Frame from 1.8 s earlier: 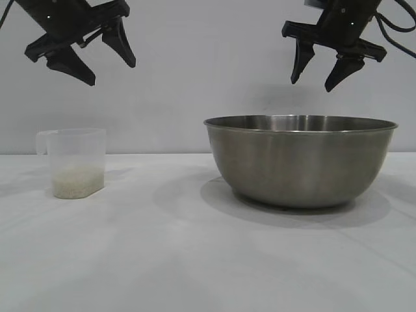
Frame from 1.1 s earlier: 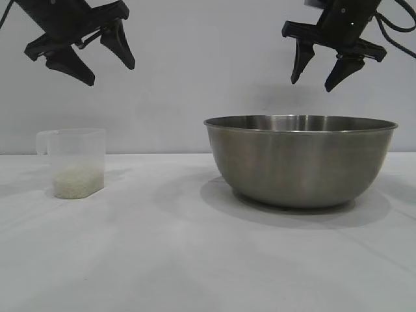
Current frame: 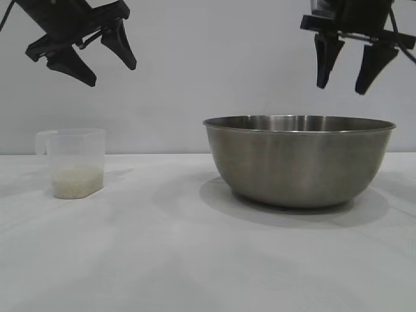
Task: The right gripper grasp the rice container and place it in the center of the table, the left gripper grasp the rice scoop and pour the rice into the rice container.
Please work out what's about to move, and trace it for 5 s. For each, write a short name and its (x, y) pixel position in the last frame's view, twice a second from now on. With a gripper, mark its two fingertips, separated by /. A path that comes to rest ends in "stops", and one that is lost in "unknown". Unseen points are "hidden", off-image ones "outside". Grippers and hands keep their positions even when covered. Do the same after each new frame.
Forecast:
stainless steel bowl: (300, 161) (300, 160) (287, 159) (274, 158) (235, 162) stops
right gripper: (321, 88)/(360, 94) (336, 114)/(378, 121) (340, 127)/(367, 132) (344, 140)/(356, 144) (315, 138)/(324, 140) (281, 135)/(335, 144) (320, 36)/(370, 39) outside outside outside outside

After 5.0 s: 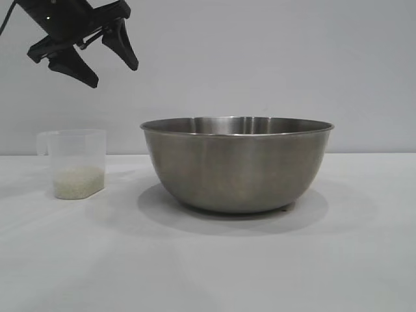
left gripper: (96, 86)/(136, 70) (94, 75)/(133, 60) outside outside outside outside outside outside outside (4, 137)/(3, 132) (32, 137)/(30, 124)

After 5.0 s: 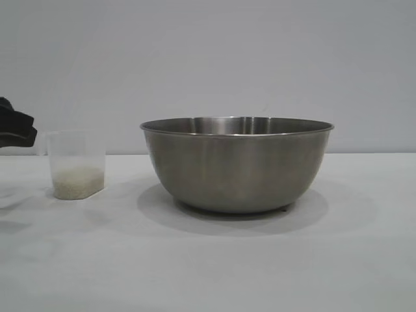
clear plastic measuring cup: (75, 163) (75, 163) (76, 163) (95, 158) (114, 119) (140, 47) (176, 40) (202, 36) (207, 36) (210, 35) (212, 36)
left gripper: (34, 137)/(32, 123) (45, 147)/(43, 139) (57, 146)/(54, 143) (85, 145)/(81, 140) (105, 109)/(106, 99) (120, 43)/(136, 20) (143, 57)/(182, 4) (163, 62)/(210, 0) (163, 62)/(222, 0) (162, 61)/(231, 0) (161, 57)/(238, 1)

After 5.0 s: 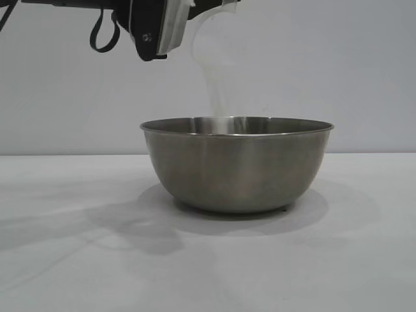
clear plastic measuring cup: (212, 36) (212, 38) (212, 38) (205, 31) (149, 26) (97, 57) (91, 112) (89, 150) (91, 156) (93, 162) (93, 162)
left gripper: (161, 57)/(239, 1) (162, 51)/(244, 3) (162, 51)/(245, 3) (164, 58)/(207, 0) (161, 22)/(162, 12) (118, 46)/(116, 42) (109, 97)/(107, 94) (99, 136)/(93, 129) (82, 147)/(66, 133) (62, 153)/(37, 132) (27, 142)/(29, 112)

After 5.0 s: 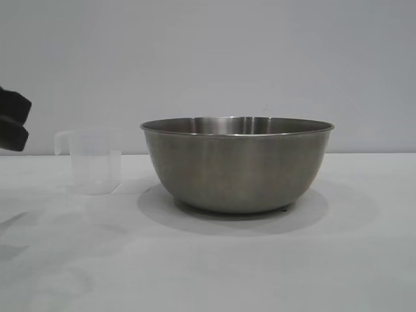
left gripper: (25, 142)/(29, 111) (21, 115)/(13, 28) outside outside outside outside outside outside outside outside outside

